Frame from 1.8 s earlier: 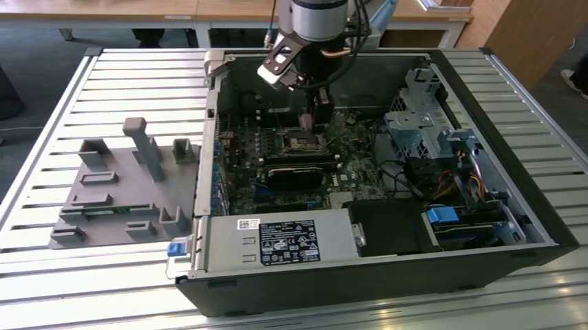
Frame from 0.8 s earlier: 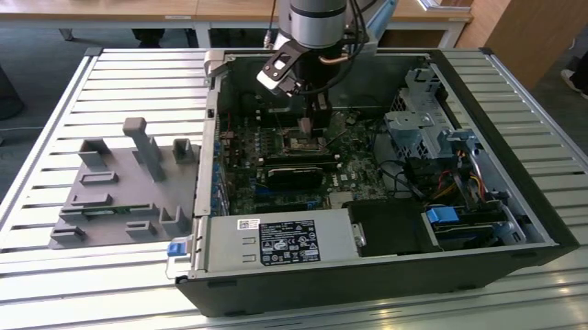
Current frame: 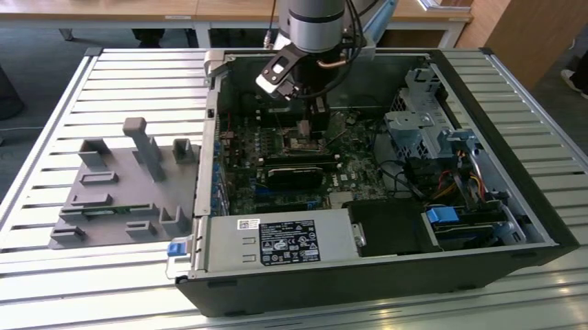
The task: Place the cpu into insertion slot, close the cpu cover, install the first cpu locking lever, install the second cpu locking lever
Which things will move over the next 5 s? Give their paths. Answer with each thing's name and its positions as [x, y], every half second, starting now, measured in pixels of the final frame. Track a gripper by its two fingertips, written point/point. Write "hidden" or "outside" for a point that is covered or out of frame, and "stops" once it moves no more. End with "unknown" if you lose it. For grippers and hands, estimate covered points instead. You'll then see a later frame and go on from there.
square CPU chip: [310, 127] [308, 130] [307, 132] [307, 133] [307, 134] [306, 135] stops

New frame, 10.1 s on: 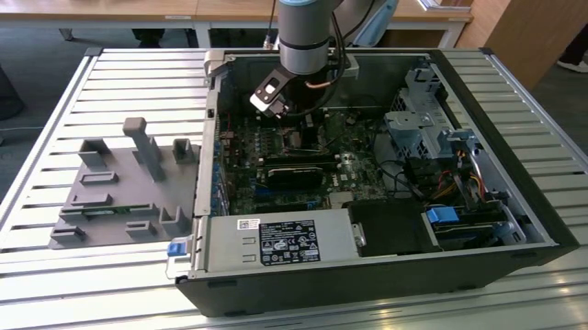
gripper: [305, 156]/[301, 138] [305, 155]/[301, 137] [305, 153]/[301, 135] [305, 149]/[302, 137] [304, 144]/[303, 141] stops

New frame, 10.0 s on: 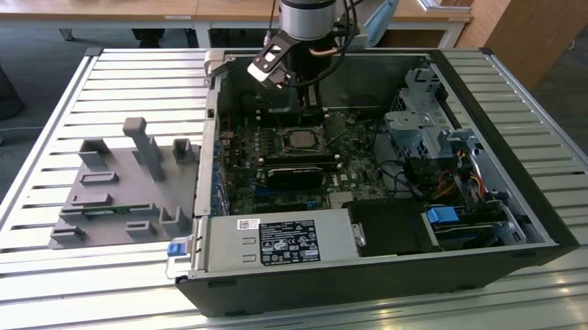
gripper: [305, 129]/[305, 129] [305, 128]/[305, 128] [306, 128]/[306, 128] [309, 128]/[309, 127] [310, 126]/[310, 126] [310, 122]/[310, 122] [310, 120]/[310, 120] [311, 120]/[310, 120] [316, 120]/[315, 119] [322, 120]/[322, 119] [327, 120]/[327, 120]

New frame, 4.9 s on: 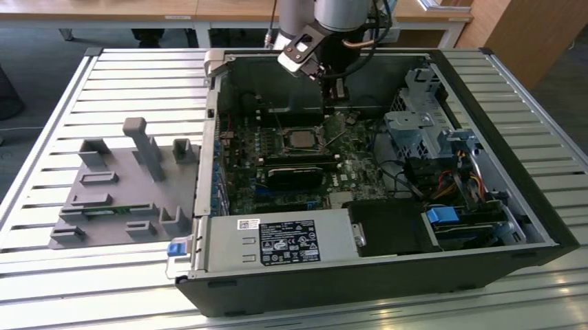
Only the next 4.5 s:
gripper: [326, 120]/[326, 120] [330, 121]/[329, 121] [331, 122]/[331, 122] [333, 122]/[333, 122] [336, 122]/[336, 122] [338, 123]/[338, 122] [339, 123]/[339, 123] [341, 123]/[341, 123] [344, 123]/[344, 123] [346, 123]/[346, 123]

